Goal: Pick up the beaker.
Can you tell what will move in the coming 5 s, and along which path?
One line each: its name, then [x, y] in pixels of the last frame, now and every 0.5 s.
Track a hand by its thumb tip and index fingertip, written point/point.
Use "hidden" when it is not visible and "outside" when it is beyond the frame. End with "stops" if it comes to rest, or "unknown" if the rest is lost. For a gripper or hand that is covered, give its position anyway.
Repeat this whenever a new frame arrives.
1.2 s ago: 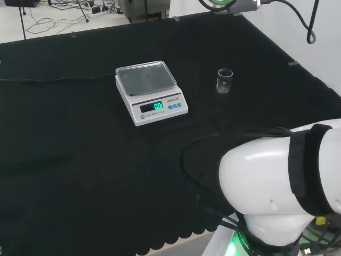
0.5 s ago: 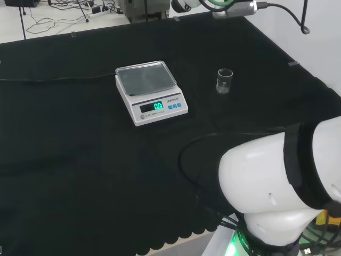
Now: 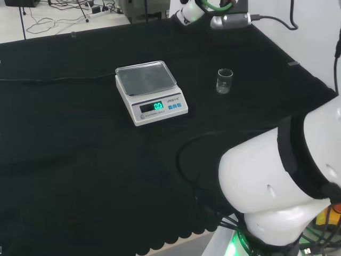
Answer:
five-fingered robot hand: [174, 22]/[184, 2] [179, 41]/[185, 18] [183, 55]/[189, 33] [192, 53]/[200, 31] [203, 58]/[209, 37] [210, 63]/[215, 43] [210, 66]/[216, 48] [210, 69]/[216, 51] [211, 73]/[219, 54] [213, 78]/[222, 57] [218, 83]/[224, 65]

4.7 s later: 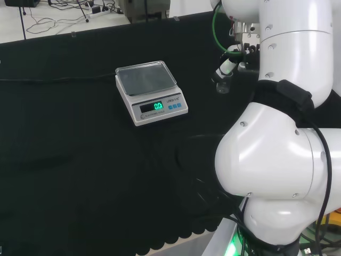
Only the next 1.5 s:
small glass beaker: [224, 81] [226, 81] [228, 76] [229, 67]
five-fingered robot hand: [214, 81]/[223, 60] [221, 84]/[224, 68] [224, 81]/[224, 67] [226, 72]/[224, 58]

